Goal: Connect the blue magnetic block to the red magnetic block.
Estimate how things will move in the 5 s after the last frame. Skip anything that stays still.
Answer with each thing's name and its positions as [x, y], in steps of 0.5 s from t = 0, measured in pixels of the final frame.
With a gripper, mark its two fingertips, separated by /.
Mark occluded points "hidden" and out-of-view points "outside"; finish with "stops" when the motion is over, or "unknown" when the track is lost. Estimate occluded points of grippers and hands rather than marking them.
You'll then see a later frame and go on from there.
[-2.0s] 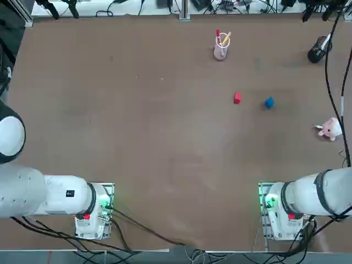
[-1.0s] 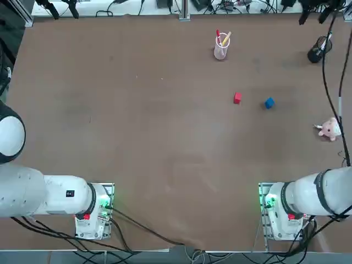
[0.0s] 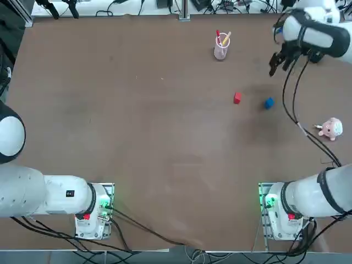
blue magnetic block: [269, 103] [269, 103] [269, 103] [269, 103] [270, 103] [270, 101] [269, 95] [267, 91] [264, 94] stops
right gripper: [271, 75]/[285, 70] [265, 94]/[276, 84] [266, 99]/[275, 90] [267, 104]/[275, 95] [268, 107]/[274, 98] [268, 107]/[273, 99] [266, 100]/[273, 94] [263, 94]/[271, 90] [259, 95]/[269, 94] [254, 90]/[269, 90] [248, 80]/[263, 80]

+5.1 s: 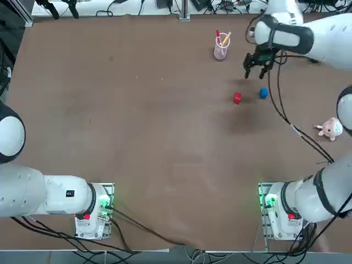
red magnetic block: [237, 98] [237, 98] [237, 98] [237, 98] [237, 98] [237, 97] [239, 92] [244, 80] [249, 79] [251, 84] [254, 88]
right gripper: [246, 78]/[261, 78] [240, 87]/[254, 90] [233, 96]/[246, 102] [232, 97]/[245, 103] [232, 98]/[244, 104] [233, 99]/[242, 105] [235, 94]/[241, 100] [240, 80]/[245, 89] [245, 77]/[248, 87] [248, 82]/[251, 92] [250, 86]/[252, 96]

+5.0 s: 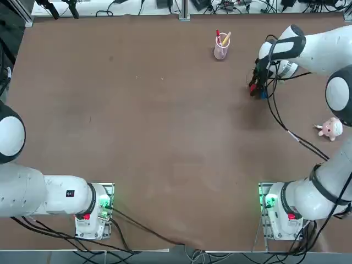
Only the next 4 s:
right gripper: [250, 86]/[252, 96] [251, 89]/[254, 98] [253, 89]/[255, 99] [253, 84]/[255, 96] [253, 72]/[256, 88] [258, 52]/[267, 68] [278, 27]/[293, 38] [296, 20]/[315, 23] [301, 16]/[321, 16]

